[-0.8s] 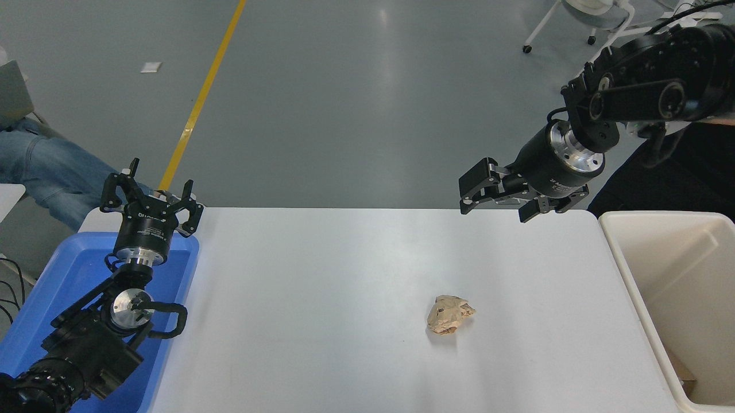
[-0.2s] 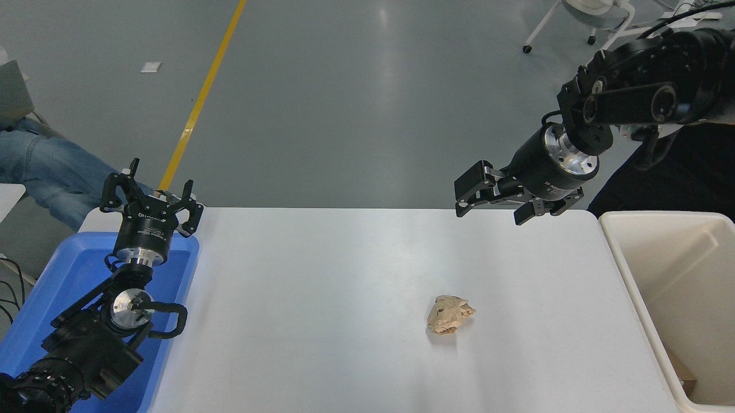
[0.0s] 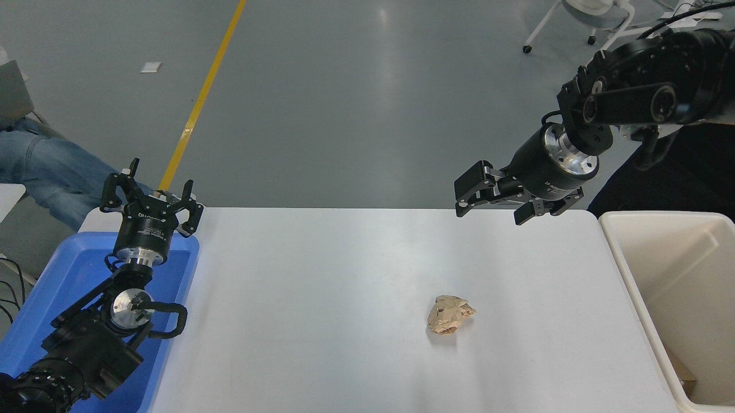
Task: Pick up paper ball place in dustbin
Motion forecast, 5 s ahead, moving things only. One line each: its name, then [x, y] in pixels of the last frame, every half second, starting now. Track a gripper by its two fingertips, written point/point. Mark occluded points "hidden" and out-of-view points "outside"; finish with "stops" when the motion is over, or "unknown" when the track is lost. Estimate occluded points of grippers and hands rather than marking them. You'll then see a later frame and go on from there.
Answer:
crumpled brown paper ball: [450, 314] [450, 314] [450, 314] [450, 314] [450, 314] [450, 315] [445, 315] [440, 302] [468, 230] [495, 160] [551, 123]
robot's right gripper: [462, 210]/[515, 217] [462, 209]/[515, 216] [464, 212]/[517, 218] [457, 261]/[505, 269] [446, 292]/[488, 303] [440, 301]/[478, 315] [440, 301]/[457, 310] [438, 298]/[438, 298] [470, 223]/[470, 223] [500, 139]/[500, 139] [545, 109]/[545, 109]

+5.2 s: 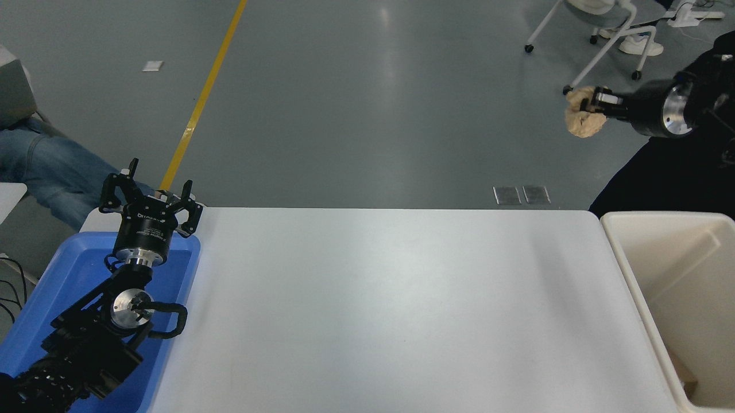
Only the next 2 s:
crumpled brown paper ball: [585, 112] [702, 168] hidden hidden hidden
robot's right gripper: [593, 104]/[593, 104] [719, 147]/[719, 147] outside outside [692, 195]/[729, 227]

